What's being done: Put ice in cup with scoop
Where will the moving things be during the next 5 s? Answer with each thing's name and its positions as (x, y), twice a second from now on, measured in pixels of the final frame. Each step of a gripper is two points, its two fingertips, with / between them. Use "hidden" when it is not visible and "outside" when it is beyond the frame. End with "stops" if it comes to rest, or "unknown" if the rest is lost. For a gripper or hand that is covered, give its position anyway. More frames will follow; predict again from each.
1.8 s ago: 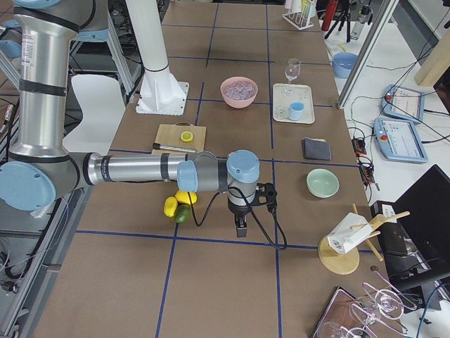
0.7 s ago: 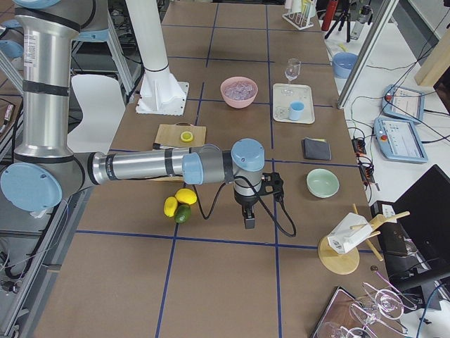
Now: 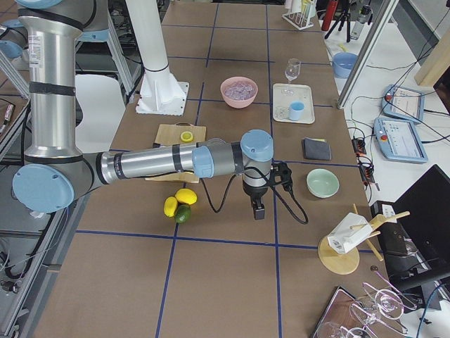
robot's left gripper: outside/(263, 3) (276, 5)/(269, 10) (280, 14)/(272, 18) (275, 32)/(263, 35) (265, 57)/(252, 60) (252, 75)/(238, 77) (250, 83)/(236, 84) stops
robot's right gripper: (252, 193)/(258, 216) (256, 191)/(262, 214) (257, 191)/(263, 213) (257, 190)/(262, 213) (257, 190)/(263, 213) (256, 186)/(262, 208) (253, 172)/(259, 193) (245, 147)/(246, 166) (229, 144)/(228, 162) (217, 148)/(215, 163) (213, 154)/(212, 166)

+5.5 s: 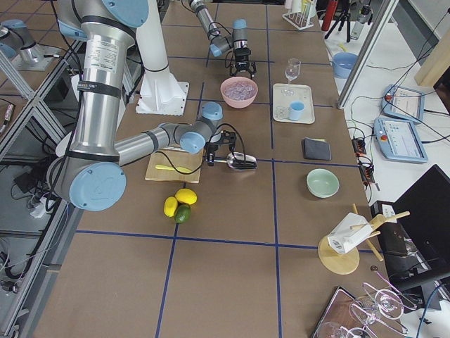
metal scoop: (238, 161) (239, 161) (242, 155) (251, 139) (252, 122) (247, 105) (239, 93) (233, 86) (229, 86) (229, 88) (231, 90)
robot's right gripper: (212, 159)/(211, 166) (212, 160)/(211, 166) (215, 157)/(215, 161) (225, 145)/(225, 149) (225, 136)/(227, 139) (225, 111)/(227, 114) (219, 95)/(221, 96) (217, 86)/(221, 87) stops

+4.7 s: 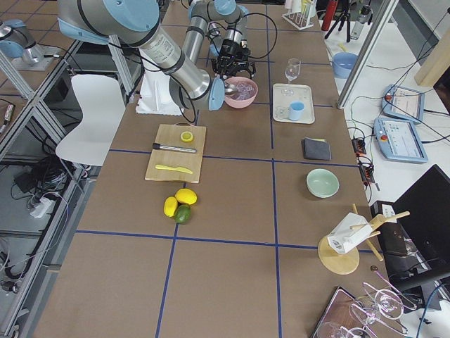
metal scoop: (229, 89) (231, 90) (233, 91) (234, 93) (235, 94) (235, 95) (236, 96) (237, 93) (239, 89) (249, 86) (259, 82)
robot's right gripper: (216, 83)/(220, 84) (217, 85)/(221, 86) (220, 91)/(224, 92) (222, 96)/(226, 97) (222, 102)/(226, 102) (221, 104)/(225, 105) (222, 108)/(225, 109) (222, 105)/(225, 106) (223, 102)/(226, 103) (223, 94)/(226, 95) (233, 92)/(235, 94)

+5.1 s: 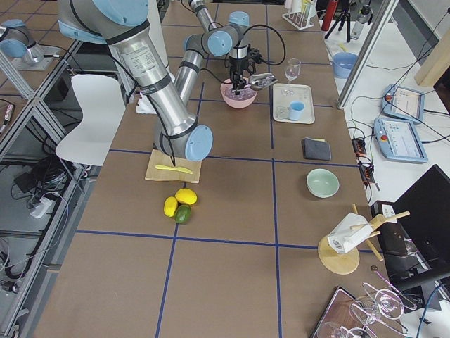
metal scoop: (260, 82) (277, 89) (292, 96) (290, 97) (288, 98) (287, 97) (288, 97) (289, 97) (292, 99) (294, 100) (289, 108)
robot's right gripper: (235, 93)/(237, 95) (253, 97)/(255, 99) (267, 102)/(269, 105) (267, 102)/(270, 104) (265, 100)/(268, 102) (268, 99)/(271, 101) (272, 100)/(276, 102) (275, 99)/(278, 101) (274, 98)/(278, 100) (275, 97)/(278, 99) (266, 106)/(268, 109)

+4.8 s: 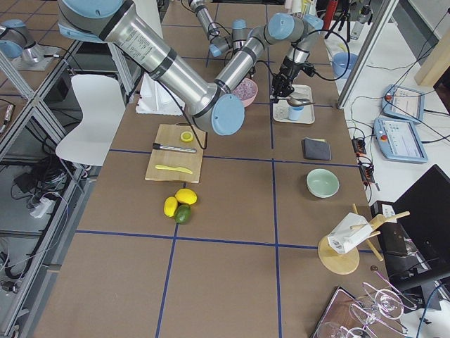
metal scoop: (296, 101) (280, 116) (265, 131) (249, 146) (241, 156) (238, 159) (237, 160) (237, 160) (238, 160) hidden hidden
robot's left gripper: (250, 83)/(236, 85) (251, 83)/(236, 85) (251, 83)/(236, 85) (251, 83)/(236, 85) (250, 83)/(236, 85) (250, 83)/(236, 85) (250, 83)/(236, 85) (250, 83)/(236, 85) (251, 83)/(237, 84) (259, 75)/(244, 77) (271, 58)/(257, 62)
robot's right gripper: (272, 101)/(274, 104) (253, 114)/(254, 118) (233, 132)/(233, 135) (219, 147)/(219, 150) (212, 154)/(211, 158) (210, 158)/(209, 161) (211, 157)/(210, 160) (216, 151)/(214, 163) (232, 150)/(233, 165) (246, 168)/(252, 184) (240, 196)/(248, 217)

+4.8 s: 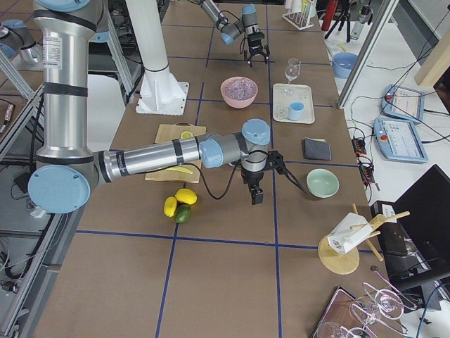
robot's left gripper: (265, 66)/(252, 69) (277, 47)/(265, 50) (284, 14)/(275, 19) outside/(276, 0) outside outside stops
robot's right gripper: (246, 184)/(254, 203) (232, 207)/(238, 230) (229, 209)/(234, 232) (229, 206)/(233, 229) (226, 210)/(228, 234) (222, 215)/(222, 240) stops

